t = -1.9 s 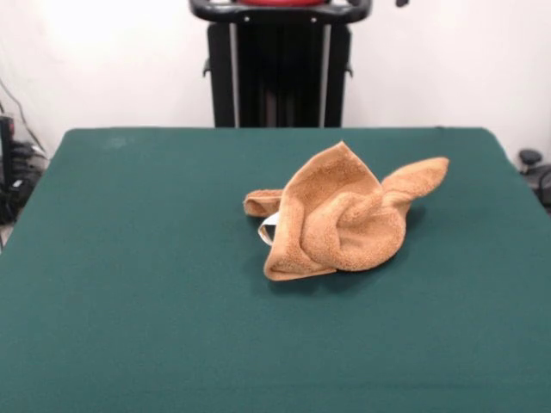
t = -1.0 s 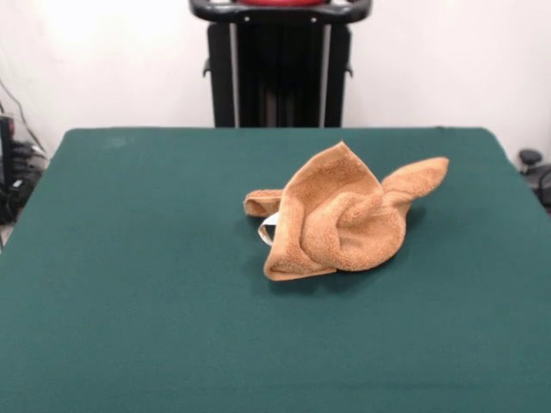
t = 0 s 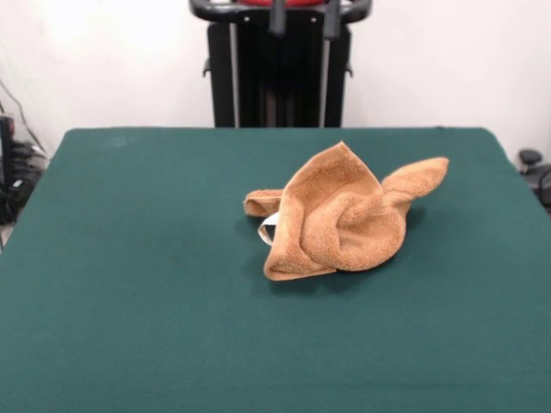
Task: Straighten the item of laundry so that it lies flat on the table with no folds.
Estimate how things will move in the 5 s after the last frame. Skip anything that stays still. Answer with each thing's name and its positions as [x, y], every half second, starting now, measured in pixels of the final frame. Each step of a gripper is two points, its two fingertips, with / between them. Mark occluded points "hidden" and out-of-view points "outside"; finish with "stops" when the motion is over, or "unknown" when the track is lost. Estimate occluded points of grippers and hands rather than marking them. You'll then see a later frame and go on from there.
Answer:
gripper: [326, 33]/[286, 30] [352, 70]/[315, 68] [355, 93]/[319, 91] [351, 102]/[316, 99] [340, 103]/[306, 99] [331, 110]/[299, 108] [358, 113]/[330, 116] [372, 109]/[347, 116] [382, 95]/[357, 102] [390, 89]/[371, 98] [385, 93]/[370, 102]

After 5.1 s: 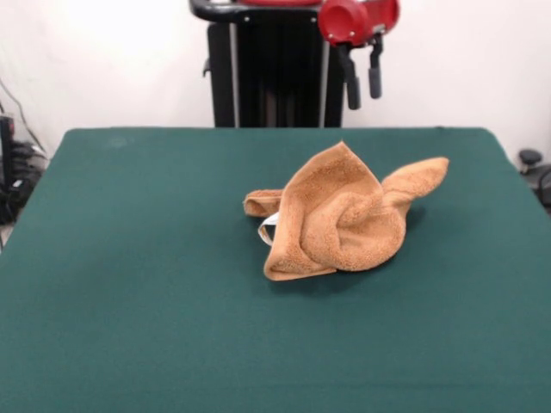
gripper: [379, 94]/[363, 102] [369, 95]/[353, 102] [367, 94]/[351, 100] [373, 90]/[357, 94] [397, 90]/[385, 92] [384, 101]/[371, 103] [352, 115]/[337, 119] [350, 127]/[335, 133] [352, 130]/[338, 138] [346, 136]/[333, 143] [344, 140]/[332, 146]

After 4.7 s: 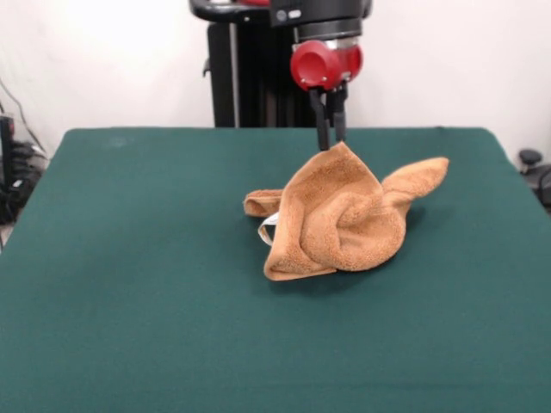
gripper: [343, 137]/[331, 144] [350, 140]/[339, 146] [369, 139]/[359, 144] [357, 149]/[345, 155] [331, 158]/[316, 165] [321, 162]/[307, 170] [317, 162]/[302, 169] [333, 158]/[315, 165] [360, 156]/[340, 164] [359, 160]/[340, 171] [343, 155]/[325, 167]

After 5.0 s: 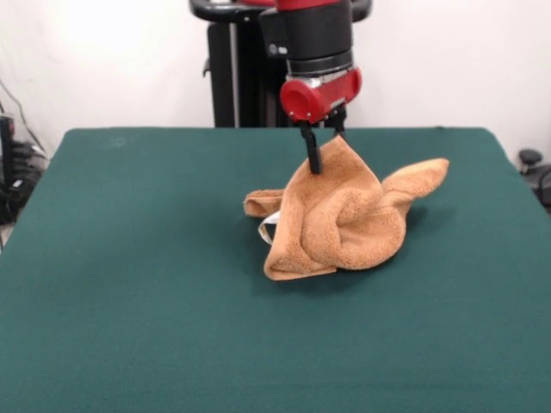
orange towel: [342, 213] [343, 213] [343, 213] [343, 213] [343, 213] [343, 206] [332, 177] [318, 151] [276, 148] [258, 144] [309, 144]
gripper: [343, 155]/[325, 167] [349, 153]/[331, 165] [359, 152]/[341, 164] [356, 154]/[347, 161] [353, 157]/[353, 157] [355, 146]/[355, 146] [329, 94]/[329, 94] [331, 33]/[331, 33] outside outside outside

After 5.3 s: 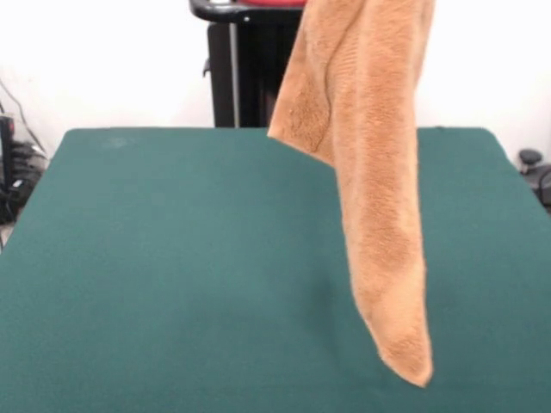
orange towel: [369, 149] [369, 156] [329, 166] [317, 191] [331, 219] [296, 237] [264, 254] [262, 259] [254, 265] [244, 270] [248, 268]
gripper: outside outside outside outside [380, 8]/[380, 8] [316, 72]/[316, 72] [307, 99]/[307, 99] [312, 105]/[312, 105] [296, 114]/[296, 114] [253, 133]/[253, 133] [269, 129]/[269, 129]

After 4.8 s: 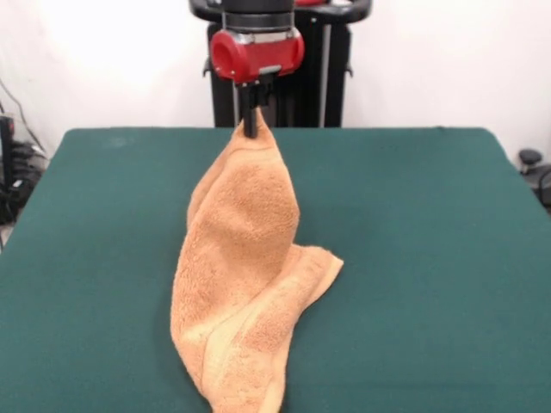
orange towel: [245, 269] [253, 265] [259, 260] [269, 248] [288, 237] [305, 234] [312, 229] [323, 220] [343, 214] [362, 210] [372, 209]
gripper: [260, 132]/[260, 132] [290, 123]/[290, 123] [330, 116]/[330, 116] [343, 112]/[343, 112] [371, 119]/[371, 119] [375, 129]/[375, 129] [364, 133]/[364, 134] [368, 132]/[368, 132] [408, 138]/[408, 138] [447, 135]/[447, 135] [466, 132]/[466, 132]

